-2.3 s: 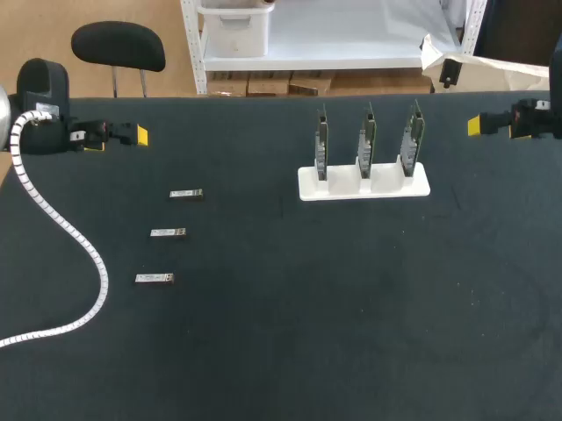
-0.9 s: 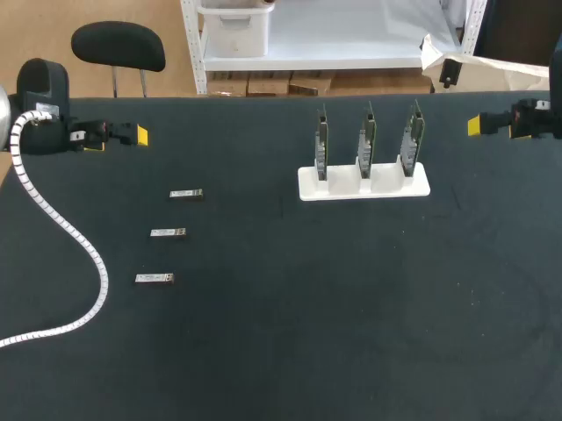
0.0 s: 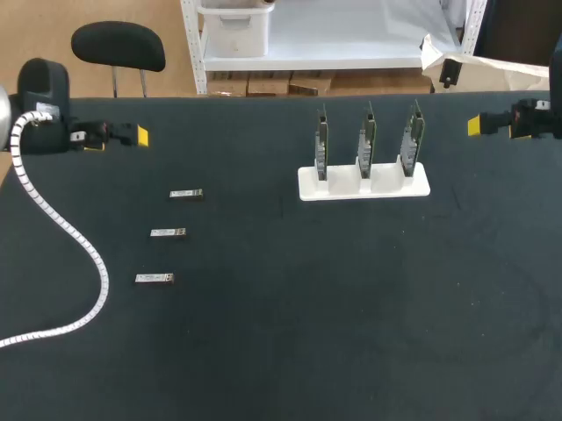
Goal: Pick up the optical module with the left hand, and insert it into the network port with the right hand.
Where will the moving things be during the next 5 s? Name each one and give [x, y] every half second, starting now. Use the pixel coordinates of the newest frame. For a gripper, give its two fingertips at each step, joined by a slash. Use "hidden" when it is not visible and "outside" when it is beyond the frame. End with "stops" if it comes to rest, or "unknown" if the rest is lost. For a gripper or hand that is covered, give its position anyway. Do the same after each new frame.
robot's left gripper: [103, 144]/[143, 140] [103, 145]/[138, 166] [106, 125]/[128, 154] [105, 118]/[123, 148] [133, 131]/[139, 178] [156, 146]/[146, 190] [168, 157]/[161, 197] [167, 163]/[169, 202] [175, 174]/[173, 210] stops

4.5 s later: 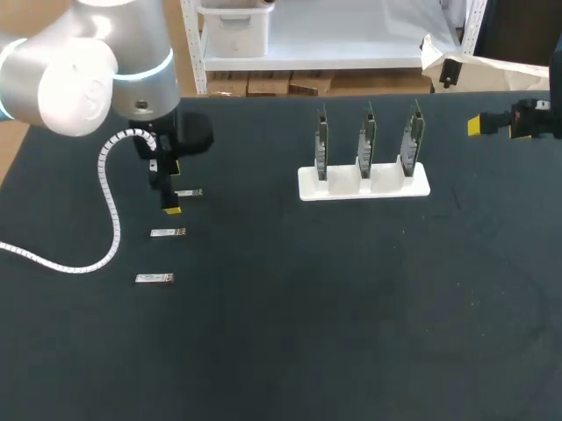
silver optical module: [186, 194] [186, 194] [186, 194] [186, 194] [186, 194] [186, 195] [189, 170] [193, 126] [202, 96] [213, 70] [244, 63]
robot's left gripper: [174, 175]/[174, 211] [175, 177]/[174, 212] [173, 177]/[173, 212] [173, 180]/[171, 215] [172, 181]/[170, 216] [172, 192]/[171, 212] [170, 201]/[170, 205] [178, 150]/[179, 154] [169, 90]/[170, 95] [184, 91]/[186, 95] [260, 70]/[260, 74]

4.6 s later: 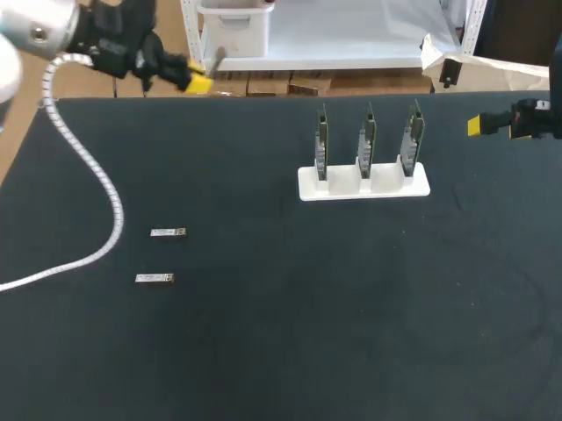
silver optical module: [215, 65] [251, 63] [287, 61] [316, 62] [321, 71] [324, 78] [325, 82] stops
robot's left gripper: [204, 81]/[205, 86] [269, 70]/[269, 74] [305, 76]/[305, 81] [318, 80]/[318, 84] [324, 86]/[324, 91] [325, 96]/[325, 101] stops
robot's right gripper: [472, 130]/[510, 133] [472, 130]/[511, 133] [472, 130]/[510, 133] [472, 130]/[510, 133] [472, 130]/[510, 133] [472, 130]/[510, 133] [472, 130]/[510, 133] [472, 130]/[510, 133] [480, 94]/[519, 88] [412, 73]/[440, 49] [404, 73]/[421, 49]

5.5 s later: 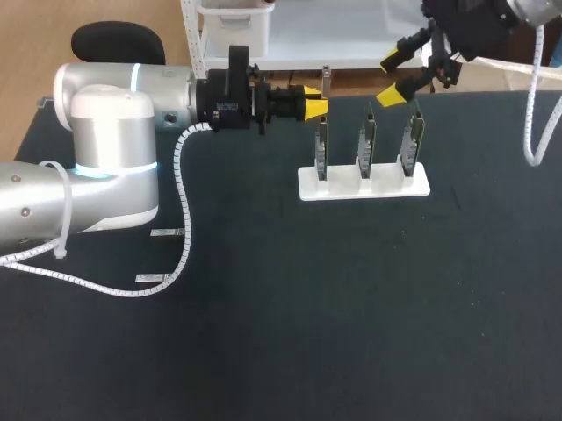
robot's left gripper: [326, 99]/[326, 104] [326, 99]/[326, 104] [326, 99]/[326, 104] [326, 99]/[326, 104] [326, 99]/[326, 104] [326, 99]/[326, 104] [326, 99]/[326, 104] [326, 99]/[326, 104] [326, 100]/[327, 104] [325, 96]/[326, 108] [318, 84]/[321, 120]
robot's right gripper: [382, 99]/[384, 68] [369, 82]/[368, 54] [351, 88]/[344, 62] [341, 89]/[334, 63] [332, 91]/[325, 63] [324, 84]/[317, 56] [329, 90]/[321, 62] [327, 90]/[319, 63] [324, 81]/[322, 73] [322, 79]/[321, 74] [327, 74]/[326, 70]

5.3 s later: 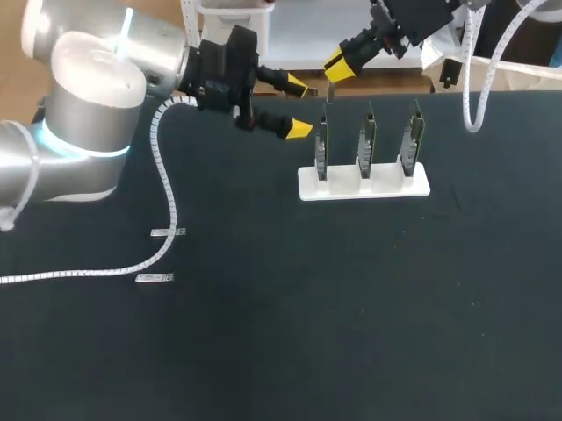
silver optical module: [332, 86] [332, 85] [333, 85] [334, 85] [335, 86] [332, 92] [327, 95] [323, 99] [323, 102] stops
robot's left gripper: [304, 93]/[308, 129] [298, 117]/[306, 151] [297, 109]/[304, 144] [301, 104]/[307, 138] stops
robot's right gripper: [329, 75]/[328, 71] [329, 74]/[328, 70] [330, 73]/[328, 69] [332, 73]/[330, 69] [332, 74]/[331, 70] [332, 81]/[330, 77] [325, 86]/[324, 82] [319, 90]/[318, 85] [320, 93]/[319, 88] stops

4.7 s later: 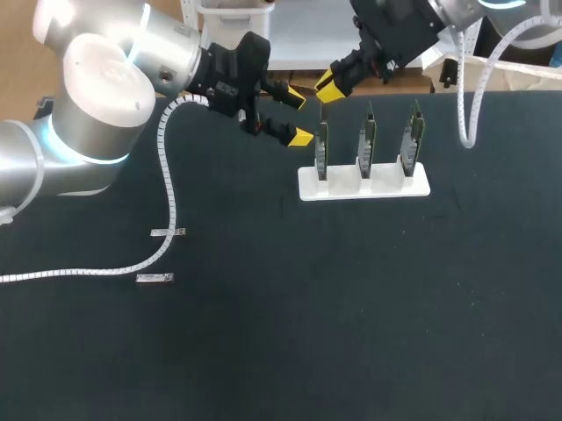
silver optical module: [324, 105] [324, 105] [324, 104] [324, 104] [323, 105] [325, 105] [325, 106] [325, 107] [326, 110] [325, 115] [324, 119]
robot's right gripper: [321, 96]/[320, 91] [321, 95]/[320, 90] [322, 97]/[321, 92] [321, 94]/[319, 89] [320, 96]/[319, 90] [322, 96]/[321, 91] [321, 96]/[320, 91] [322, 98]/[320, 92] [323, 100]/[322, 94] [322, 106]/[321, 101] [327, 111]/[323, 86]

